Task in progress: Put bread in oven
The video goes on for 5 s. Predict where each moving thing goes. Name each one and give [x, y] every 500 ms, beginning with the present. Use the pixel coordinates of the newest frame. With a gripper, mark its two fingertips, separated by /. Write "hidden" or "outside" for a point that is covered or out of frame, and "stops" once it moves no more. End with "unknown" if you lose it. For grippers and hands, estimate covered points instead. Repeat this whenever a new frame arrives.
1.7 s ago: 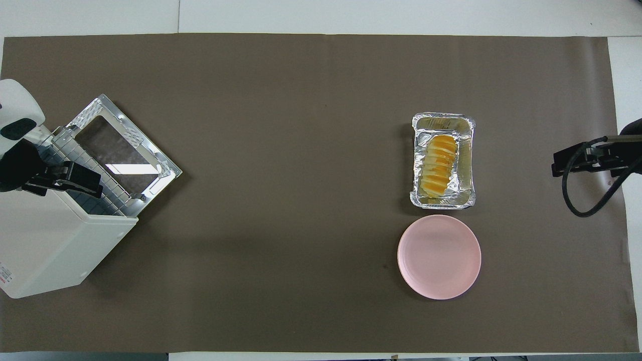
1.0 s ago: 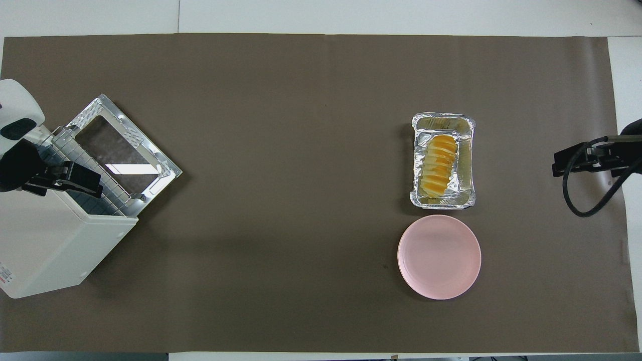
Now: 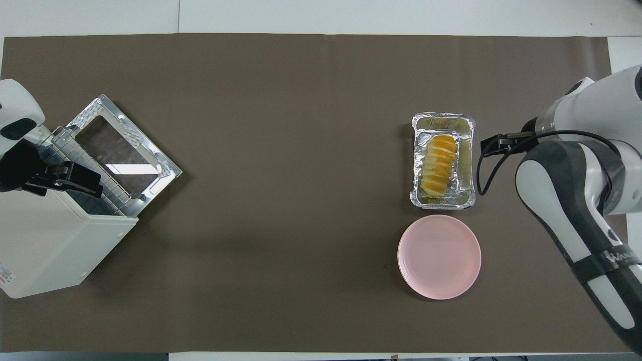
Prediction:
foil tray with bread: [442, 161] [442, 161] [442, 161] [443, 160] [444, 158] [387, 141] [324, 149] [312, 154] stops
robot's right gripper: [526, 151]/[486, 153] [505, 164]/[468, 166] [492, 177]/[460, 179] [475, 182]/[469, 182] [456, 167]/[455, 167] [400, 164]/[399, 164] [342, 176]/[341, 176] [339, 177]/[334, 177] [387, 159]/[354, 157] [505, 152]/[458, 153] [583, 167]/[530, 166]

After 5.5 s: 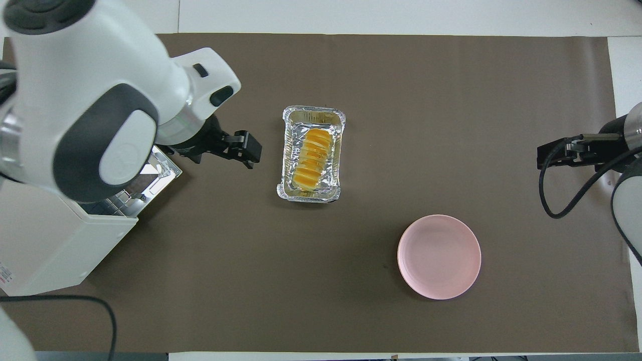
foil tray with bread: [312, 154] [312, 154] [312, 154] [312, 154] [313, 154] [310, 159] [254, 154] [179, 140] [131, 140] [96, 153] [79, 160]
robot's left gripper: [232, 165]/[183, 161] [333, 150]/[292, 151] [361, 156]/[324, 159] [357, 160]/[330, 162] [350, 164]/[330, 166] [341, 165]/[340, 165] [289, 151]/[288, 151] [196, 120]/[195, 120] [155, 124]/[154, 124] [131, 136]/[130, 137] [111, 144]/[110, 145]

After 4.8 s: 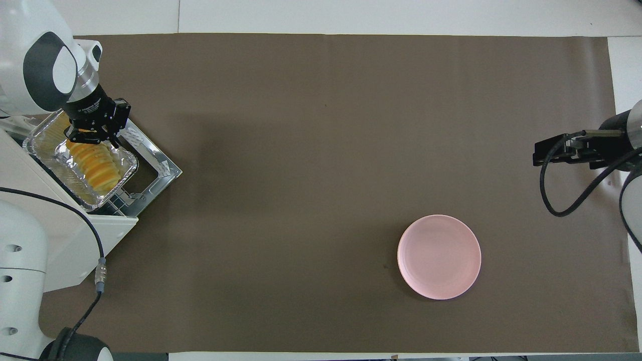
foil tray with bread: [83, 159] [74, 161] [64, 168] [63, 169] [61, 171] [64, 173] [64, 170] stops
robot's left gripper: [118, 142]/[118, 143] [106, 149]/[106, 149] [96, 158]/[95, 158] [94, 158]/[93, 158] [90, 160]/[89, 160] [98, 154]/[79, 165] [106, 130]/[63, 147] [93, 125]/[43, 135] [59, 156]/[3, 162] [53, 191]/outside [63, 191]/[6, 190]

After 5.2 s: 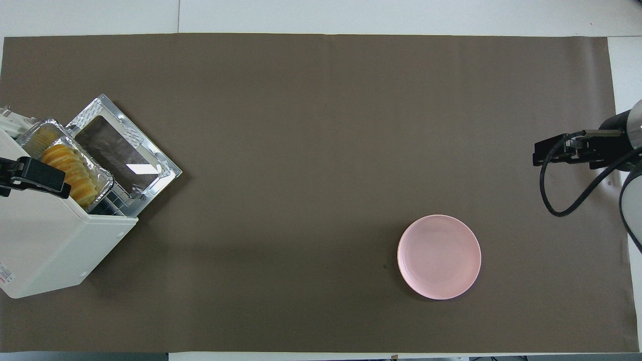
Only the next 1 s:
robot's left gripper: [66, 190]/[9, 188] [74, 182]/[20, 180] [90, 176]/[38, 170]

